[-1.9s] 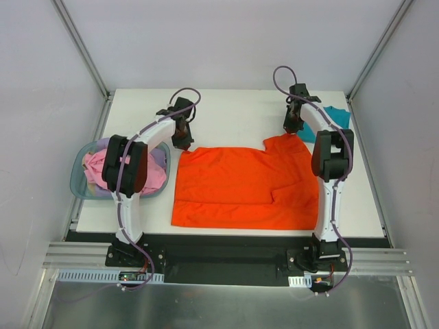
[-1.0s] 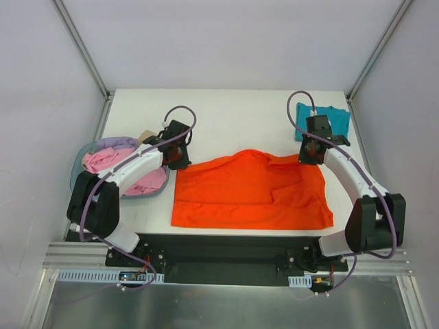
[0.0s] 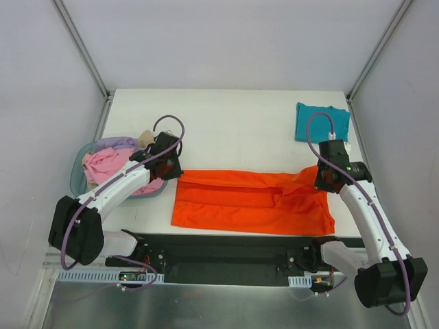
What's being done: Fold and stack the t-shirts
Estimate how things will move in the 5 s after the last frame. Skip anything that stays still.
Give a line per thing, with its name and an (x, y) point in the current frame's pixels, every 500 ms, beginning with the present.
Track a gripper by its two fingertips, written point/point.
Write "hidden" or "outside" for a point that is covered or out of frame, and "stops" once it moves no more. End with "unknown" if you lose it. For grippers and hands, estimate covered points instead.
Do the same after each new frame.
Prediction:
orange t-shirt: (255, 202) (254, 204) (254, 204) (254, 203) (249, 198) (236, 187) (240, 180) (240, 180) (240, 176) (242, 159) (246, 155)
robot's left gripper: (179, 174)/(179, 174) (180, 180)/(187, 178) (197, 177)/(220, 175) (198, 192)/(220, 191) (193, 202)/(215, 197) (200, 221)/(222, 215) (222, 218)/(245, 217) (191, 196)/(214, 193) (179, 197)/(202, 193) (182, 193)/(205, 191) (192, 196)/(214, 193)
robot's right gripper: (324, 187)/(324, 187) (315, 201)/(333, 207) (301, 190)/(325, 199) (292, 183)/(312, 194) (282, 166)/(302, 176) (243, 127)/(260, 135) (238, 109)/(254, 116) (242, 145)/(262, 148) (228, 172)/(248, 175) (236, 150)/(256, 151) (262, 160)/(285, 156)

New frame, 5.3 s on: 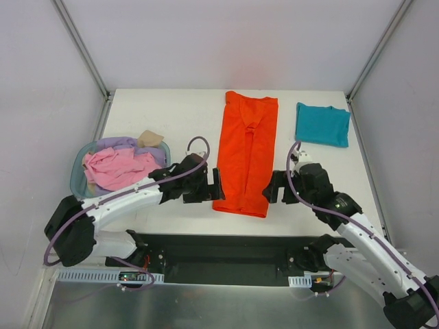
orange t-shirt: (246, 155) (247, 155) (247, 155) (247, 157) (246, 173) (247, 169) (248, 159) (248, 155) stops
robot's left gripper: (203, 200)/(225, 197) (212, 208)/(220, 207) (221, 206)/(221, 206) (219, 208)/(219, 208) (214, 232)/(215, 232) (218, 217)/(218, 217) (221, 183)/(222, 183) (225, 162)/(226, 162) (225, 156)/(225, 156) (224, 156)/(225, 156) (214, 155)/(235, 153)
robot's right gripper: (263, 192)/(284, 190) (257, 213)/(278, 214) (257, 212)/(275, 214) (262, 211)/(263, 212) (259, 238)/(260, 238) (265, 222)/(266, 222) (270, 191)/(271, 191) (269, 169)/(269, 170) (269, 165)/(270, 165) (267, 165)/(268, 165) (258, 158)/(279, 161)

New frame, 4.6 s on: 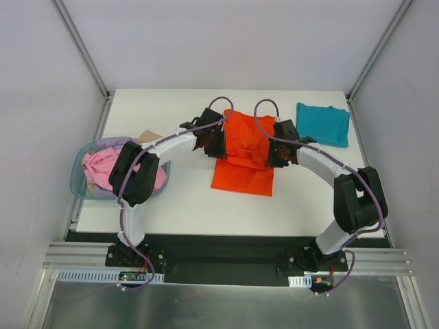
robot's left gripper: (223, 157)/(227, 156) (212, 152)/(233, 151) (195, 179)/(216, 176) (190, 189)/(211, 185) (188, 191)/(209, 187) (188, 191)/(209, 187) (188, 190)/(209, 187) (187, 191)/(208, 187) (175, 189)/(197, 186) (166, 191)/(189, 188) (164, 192)/(187, 188)
robot's right gripper: (267, 164)/(269, 165) (260, 158)/(281, 162) (238, 178)/(258, 176) (237, 157)/(258, 156) (248, 142)/(269, 139) (241, 159)/(261, 153) (244, 153)/(264, 149) (256, 121)/(281, 115) (242, 187)/(257, 168) (240, 200)/(248, 183) (243, 194)/(245, 189)

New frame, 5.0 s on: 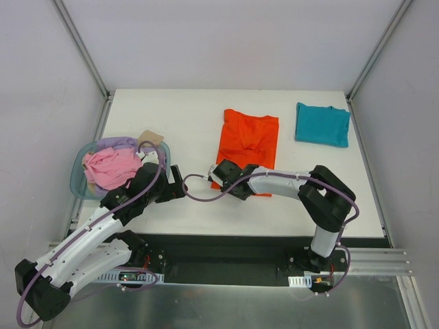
orange t-shirt: (247, 154) (245, 176) (242, 202) (244, 194) (247, 176) (251, 158) (251, 156) (250, 158) (241, 173) (225, 199) (225, 199)
robot's left gripper: (164, 192)/(187, 187) (161, 190)/(184, 186) (158, 190)/(182, 185) (159, 188)/(184, 184) (162, 186)/(186, 182) (167, 183)/(191, 179) (191, 168)/(214, 167) (232, 155)/(251, 154) (222, 190)/(240, 190) (200, 195)/(221, 194) (196, 200)/(208, 198)
robot's right gripper: (243, 193)/(245, 189) (237, 216)/(237, 216) (233, 228)/(233, 228) (244, 196)/(244, 195) (250, 171)/(251, 171) (258, 149)/(259, 149) (259, 136)/(275, 132) (261, 158)/(280, 161) (266, 173)/(285, 176) (256, 179)/(273, 179) (244, 179)/(253, 179)

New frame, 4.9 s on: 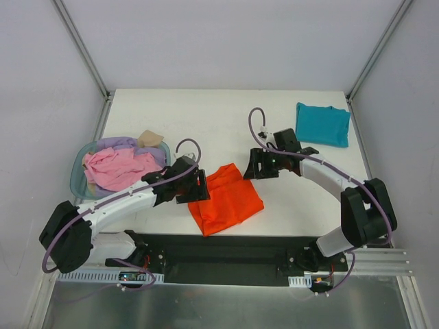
orange t-shirt: (225, 199) (225, 199) (222, 195) (217, 189) (215, 190) (215, 189) (215, 189) (216, 190) (219, 192) (221, 192) (219, 195)
robot's left gripper: (195, 199)/(209, 197) (204, 198)/(205, 197) (199, 191)/(200, 191) (184, 187)/(184, 186) (177, 188)/(178, 188) (175, 185)/(185, 182) (184, 180)/(207, 175) (188, 192)/(211, 186) (194, 183)/(216, 182) (209, 191)/(230, 192) (202, 212)/(223, 211)
robot's right gripper: (244, 178)/(256, 177) (245, 181)/(246, 181) (245, 172)/(245, 172) (234, 157)/(234, 157) (228, 160)/(228, 160) (221, 159)/(234, 157) (225, 157)/(240, 154) (219, 174)/(232, 177) (234, 186)/(247, 189) (227, 188)/(239, 185) (226, 196)/(237, 200)

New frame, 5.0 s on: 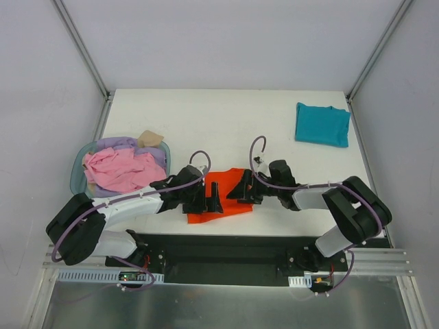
orange t-shirt: (219, 195) (219, 195) (219, 195) (218, 195) (213, 194) (227, 179) (257, 147) (283, 121) (298, 111) (305, 105) (309, 108)
robot's left gripper: (202, 212)/(223, 211) (199, 203)/(219, 203) (179, 191)/(202, 190) (176, 194)/(199, 192) (175, 195)/(198, 192) (173, 195)/(195, 191) (167, 192)/(190, 187) (162, 193)/(185, 187) stops
robot's right gripper: (227, 196)/(237, 200) (240, 176)/(258, 175) (242, 192)/(264, 189) (235, 194)/(251, 192) (232, 192)/(236, 192) (255, 173)/(255, 173) (286, 129)/(286, 129) (300, 105)/(300, 105) (315, 99)/(315, 99) (318, 93)/(319, 93) (331, 100)/(331, 100)

